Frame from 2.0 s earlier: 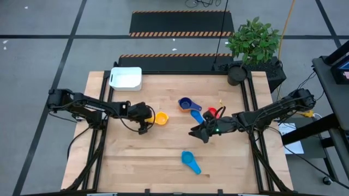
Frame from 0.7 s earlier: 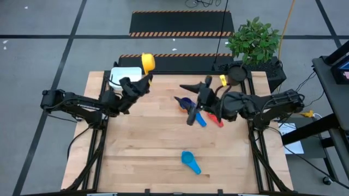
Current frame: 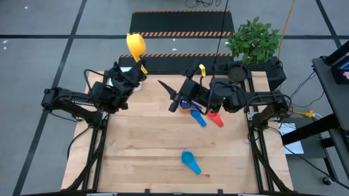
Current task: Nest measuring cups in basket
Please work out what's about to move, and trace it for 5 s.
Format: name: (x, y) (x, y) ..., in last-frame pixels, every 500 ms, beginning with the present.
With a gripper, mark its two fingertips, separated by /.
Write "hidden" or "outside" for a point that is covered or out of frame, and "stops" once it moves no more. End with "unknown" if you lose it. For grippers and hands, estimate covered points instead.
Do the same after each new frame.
yellow measuring cup: (137, 49) (148, 52) (156, 54) (155, 54) (161, 48) (170, 40) (192, 31) (203, 44) (195, 62) (182, 77) (182, 88)
robot's left gripper: (145, 61)/(141, 62) (154, 66)/(151, 67) (159, 68)/(157, 70) (160, 69)/(157, 71) (160, 69)/(158, 71) (167, 76)/(165, 80) (173, 89)/(172, 93) (174, 92)/(173, 97) (174, 101)/(173, 106) (173, 107)/(173, 114) (174, 104)/(174, 111)
robot's right gripper: (160, 78)/(167, 66) (155, 85)/(159, 72) (154, 85)/(157, 74) (155, 81)/(156, 77) (161, 74)/(161, 74) (179, 60)/(179, 60) (205, 48)/(205, 48) (226, 57)/(226, 57) (218, 71)/(218, 71) (200, 82)/(200, 82) (195, 90)/(195, 90)

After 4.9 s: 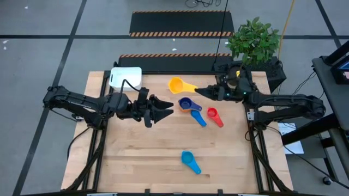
yellow measuring cup: (181, 86) (187, 95) (189, 100) (189, 102) (186, 102) (185, 103) stops
robot's left gripper: (174, 105)/(174, 111) (173, 103)/(174, 110) (173, 96)/(175, 101) (173, 92)/(175, 97) (173, 91)/(175, 96) (173, 89)/(175, 95) (173, 89)/(175, 94) (174, 92)/(176, 98) (173, 96)/(176, 103) (173, 95)/(176, 101) (172, 93)/(175, 99)
robot's right gripper: (195, 89)/(195, 89) (196, 96)/(196, 96) (201, 100)/(201, 100) (196, 101)/(196, 101) (194, 103)/(194, 103) (194, 104)/(194, 105) (193, 107)/(195, 109) (198, 109)/(200, 110) (202, 105)/(204, 105) (192, 102)/(195, 96) (193, 114)/(196, 103)

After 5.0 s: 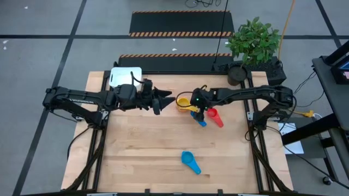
robot's left gripper: (172, 92)/(175, 98) (171, 90)/(175, 95) (172, 90)/(175, 96) (168, 110)/(171, 117) (164, 122)/(167, 130) (160, 126)/(162, 135) (159, 126)/(164, 133) (164, 127)/(170, 132) (169, 128)/(175, 133) stops
robot's right gripper: (193, 114)/(196, 103) (192, 112)/(194, 105) (191, 111)/(193, 106) (191, 113)/(196, 106) (190, 125)/(195, 119) (196, 150)/(201, 144) (200, 164)/(203, 160) (203, 168)/(206, 163) (193, 179)/(196, 174) (193, 177)/(194, 176) (195, 172)/(195, 172)

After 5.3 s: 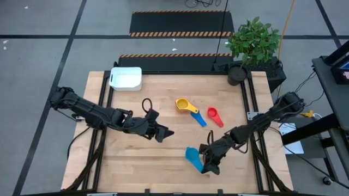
light blue measuring cup: (194, 158) (196, 157) (196, 158) (195, 159) (194, 158) (195, 158) (197, 158) (198, 159) (198, 159) (197, 159) (197, 152)
robot's left gripper: (168, 128)/(174, 132) (168, 132)/(174, 136) (169, 134)/(175, 136) (175, 133)/(181, 134) (188, 145)/(190, 145) (188, 146)/(191, 146) (188, 147)/(190, 147) (188, 150)/(188, 150) (188, 151)/(188, 151) (187, 151)/(187, 151) (187, 143)/(187, 143)
robot's right gripper: (201, 172)/(201, 172) (205, 172)/(205, 172) (204, 173)/(204, 173) (204, 173)/(204, 173) (204, 172)/(204, 172) (206, 172)/(206, 172) (209, 171)/(209, 171) (209, 171)/(209, 171) (209, 171)/(209, 171) (208, 171)/(208, 171) (205, 164)/(204, 162)

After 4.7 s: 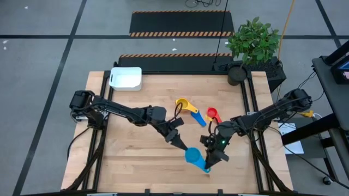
light blue measuring cup: (196, 159) (198, 147) (202, 136) (204, 130) (204, 128) (206, 124) (208, 108) (209, 96) (209, 96) (209, 99) (206, 100)
robot's left gripper: (187, 150)/(187, 150) (188, 139)/(188, 139) (191, 129)/(191, 129) (194, 117)/(194, 117) (194, 118)/(194, 118) (194, 117)/(194, 117) (196, 104)/(196, 104) (194, 93)/(194, 93) (195, 93)/(195, 93) (195, 95)/(195, 95) (185, 103)/(186, 105)
robot's right gripper: (205, 169)/(205, 168) (207, 159)/(207, 155) (215, 144)/(215, 140) (215, 135)/(213, 130) (214, 132)/(214, 132) (217, 124)/(215, 121) (225, 111)/(223, 108) (225, 105)/(223, 102) (225, 102)/(224, 101) (225, 101)/(225, 101) (221, 105)/(221, 105)

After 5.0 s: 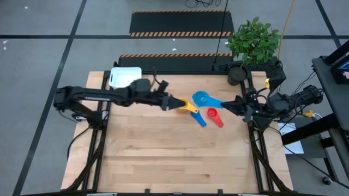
light blue measuring cup: (206, 100) (195, 102) (183, 98) (184, 99) (185, 100) (187, 101) (184, 103) stops
robot's left gripper: (185, 103)/(186, 105) (160, 85)/(162, 86) (156, 89)/(157, 91) (157, 94)/(157, 96) stops
robot's right gripper: (221, 105)/(221, 105) (206, 105)/(206, 105) (191, 99)/(191, 99) (186, 98)/(186, 98) (192, 98)/(192, 98) (191, 101)/(191, 101) (189, 103)/(189, 103) (189, 105)/(191, 107) (194, 104)/(197, 106) (192, 106)/(196, 106) (188, 112)/(191, 105)

